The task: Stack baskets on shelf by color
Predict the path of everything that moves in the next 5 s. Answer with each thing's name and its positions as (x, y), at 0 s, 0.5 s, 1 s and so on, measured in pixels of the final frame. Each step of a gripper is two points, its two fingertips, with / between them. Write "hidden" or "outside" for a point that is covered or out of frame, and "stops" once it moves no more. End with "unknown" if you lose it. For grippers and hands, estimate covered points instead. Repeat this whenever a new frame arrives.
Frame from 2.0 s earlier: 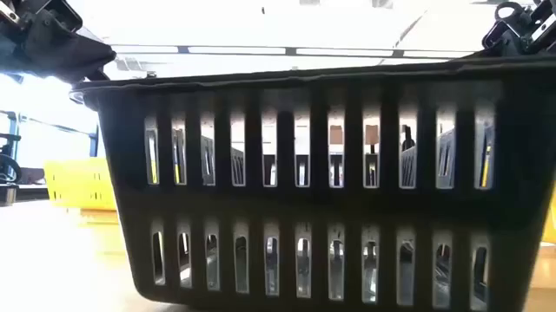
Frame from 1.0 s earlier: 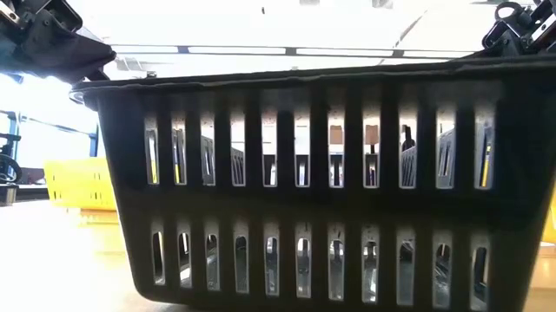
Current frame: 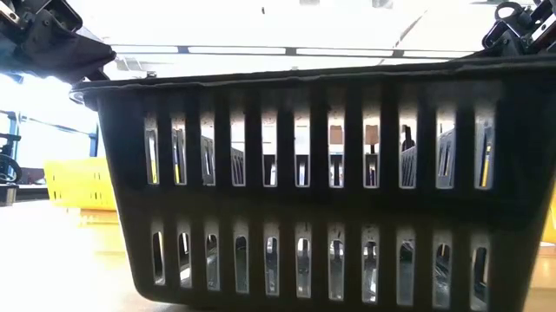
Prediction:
robot's left gripper: (114, 55)/(112, 53) (116, 56)/(114, 54) (120, 50)/(118, 47) (133, 72)/(127, 55) (140, 31)/(132, 5) outside outside outside (243, 86)/(231, 72) (232, 143)/(217, 134) (224, 192)/(210, 192)

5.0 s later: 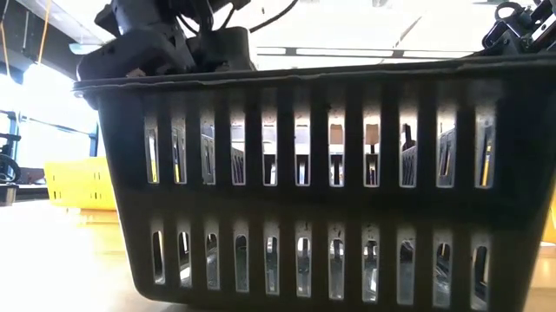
clear plastic basket: hidden hidden (271, 78) (263, 77) (249, 76) (238, 75) hidden hidden hidden hidden hidden
robot's left gripper: (224, 192)/(210, 192) (217, 195)/(216, 195) (252, 115)/(251, 115) (267, 25)/(267, 25) (243, 51)/(243, 51) (227, 72)/(227, 72) (225, 97)/(225, 97) (228, 102)/(228, 102) (228, 107)/(228, 107) (228, 112)/(228, 112) (227, 113)/(225, 113)

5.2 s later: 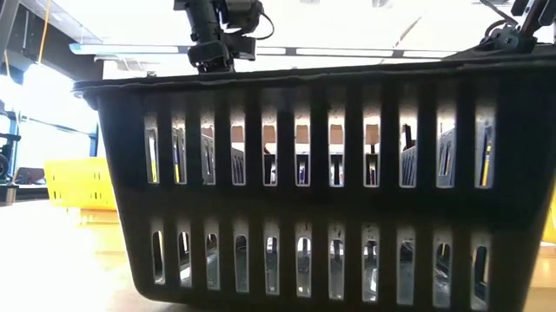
yellow slotted basket: (546, 204) (546, 204) (546, 204) (546, 204) (546, 204) (546, 204) (546, 204) (546, 204) (546, 204) (546, 204) (548, 188)
robot's left gripper: (227, 110)/(225, 109) (236, 82)/(235, 80) (236, 38)/(235, 34) outside (224, 2)/outside (214, 11)/outside (209, 15)/(208, 4) (206, 17)/(206, 7) (204, 19)/(204, 9) stops
robot's right gripper: (441, 64)/(437, 77) (440, 59)/(436, 73) (437, 21)/(433, 34) (433, 6)/(429, 20) (454, 38)/(450, 54) outside/(550, 47) outside outside outside outside outside

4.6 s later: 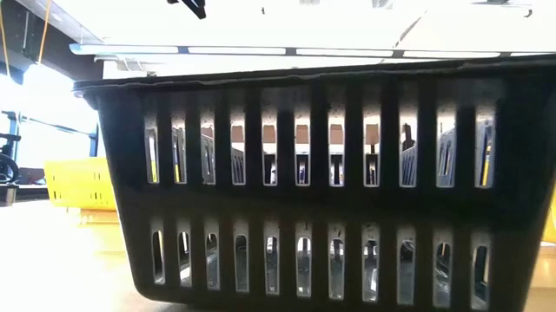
yellow slotted basket: (546, 204) (549, 184) (535, 70) (432, 24) (367, 12) (376, 41) (370, 74) hidden hidden hidden hidden
robot's left gripper: (204, 20)/(203, 11) (205, 20)/(205, 11) (205, 20)/(205, 11) (205, 20)/(205, 11) (206, 20)/(206, 10) (206, 20)/(207, 10) (206, 20)/(207, 11) (206, 20)/(207, 11) (206, 20)/(207, 11) (205, 19)/(205, 9) (206, 7)/outside
robot's right gripper: outside outside outside outside outside (387, 43)/(387, 43) (378, 85)/(378, 85) (377, 106)/(377, 106) (382, 108)/(382, 108) (385, 103)/(383, 102) (390, 72)/(389, 74)

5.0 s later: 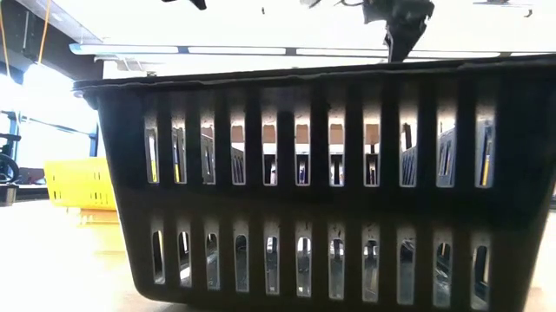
black slotted basket: (323, 184) (323, 184) (323, 184) (323, 184) (323, 184) (323, 184) (274, 157) (214, 154) (253, 109) (324, 59) (345, 65)
robot's left gripper: (206, 7)/outside outside outside outside (203, 48)/(193, 13) (218, 118)/(239, 101) (198, 185)/(219, 182) (208, 206)/(218, 205) (252, 140)/(253, 140) (293, 98)/(293, 97) (297, 101)/(297, 101)
robot's right gripper: (390, 72)/(389, 74) (368, 45)/(371, 50) (365, 36)/(370, 42) (365, 34)/(370, 40) (365, 33)/(370, 40) (366, 28)/(371, 35) (368, 26)/(373, 33) (369, 24)/(374, 32) outside outside outside

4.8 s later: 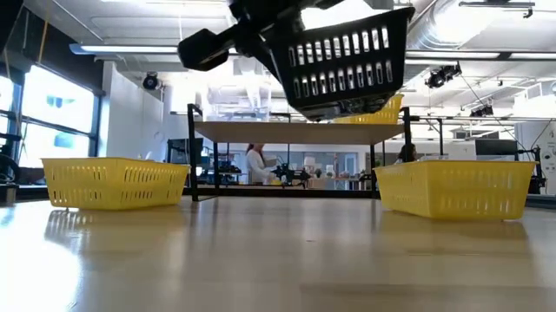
black slotted basket: (342, 66) (350, 64) (358, 62) (360, 66) (361, 61) (360, 62) (359, 66) (364, 68) (370, 70) (380, 80) (384, 86)
robot's left gripper: (296, 101)/(296, 101) (296, 105)/(296, 105) (304, 102)/(304, 102) (312, 99)/(312, 99) (317, 88)/(317, 88) (318, 90)/(318, 90) (315, 92)/(316, 92) (315, 72)/(327, 64) (309, 66)/(323, 55) (308, 69)/(321, 58) (286, 25)/(295, 13)
robot's right gripper: outside outside outside (393, 29)/(375, 40) (393, 37)/(379, 44) (386, 42)/(381, 45) (382, 49)/(382, 49) (388, 54)/(388, 54) (394, 49)/(394, 49) (421, 43)/(421, 43) (412, 12)/(412, 13)

